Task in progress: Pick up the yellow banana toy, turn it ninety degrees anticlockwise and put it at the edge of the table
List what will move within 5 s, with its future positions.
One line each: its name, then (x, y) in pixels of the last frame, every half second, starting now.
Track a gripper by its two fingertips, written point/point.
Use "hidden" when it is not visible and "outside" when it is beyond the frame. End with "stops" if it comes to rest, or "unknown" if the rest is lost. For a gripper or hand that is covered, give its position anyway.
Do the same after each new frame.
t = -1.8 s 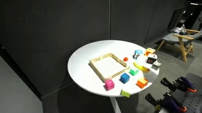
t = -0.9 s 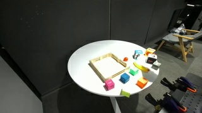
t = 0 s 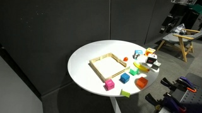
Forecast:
gripper: (167, 33)/(161, 34) (161, 38)/(155, 39) (156, 42)/(150, 44) (156, 42)/(150, 44) (156, 47)/(150, 49) (154, 51)/(148, 54) (152, 55)/(146, 58) (151, 58)/(146, 61) (149, 60)/(144, 63) (148, 61)/(143, 64) (145, 60)/(140, 64)

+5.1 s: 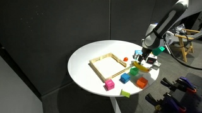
yellow toy banana: (141, 67) (141, 67) (141, 67) (141, 67) (141, 67) (141, 67) (142, 67) (142, 65) (143, 62) (146, 60) (148, 58)
gripper: (145, 60)/(139, 64) (143, 61)/(138, 65) (143, 61)/(137, 65) (143, 62)/(137, 65) (143, 63)/(137, 65) (143, 63)/(137, 66) (141, 65)/(138, 66) (141, 64)/(138, 65) (142, 61)/(139, 62) (143, 58)/(141, 59) (146, 56)/(143, 58)

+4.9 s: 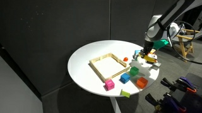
yellow toy banana: (147, 58) (148, 57) (148, 57) (149, 57) (149, 57) (146, 57) (144, 58) (144, 61) (146, 64) (148, 68) (149, 70)
gripper: (145, 57)/(143, 58) (146, 56)/(144, 57) (145, 56)/(145, 58) (147, 57)/(147, 59) (147, 57)/(147, 60) (145, 57)/(146, 60) (142, 59)/(144, 61) (143, 61)/(147, 64) (147, 65)/(151, 67) (150, 68)/(154, 70) (151, 70)/(155, 72)

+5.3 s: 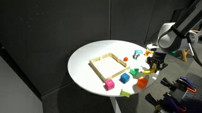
yellow toy banana: (150, 71) (150, 71) (150, 72) (151, 75) (151, 78) stops
gripper: (150, 70)/(155, 73) (150, 70)/(155, 73) (150, 71)/(155, 74) (148, 69)/(157, 74) (147, 68)/(158, 73) (148, 65)/(156, 71) (149, 60)/(153, 66) (150, 54)/(151, 60) (152, 50)/(152, 55) (156, 48)/(157, 54) (157, 47)/(157, 52)

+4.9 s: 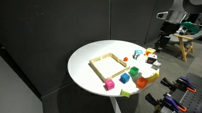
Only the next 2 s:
gripper: (157, 47)/(157, 52) (157, 47)/(157, 53) (158, 47)/(157, 52) (162, 46)/(159, 51) (165, 46)/(161, 50)

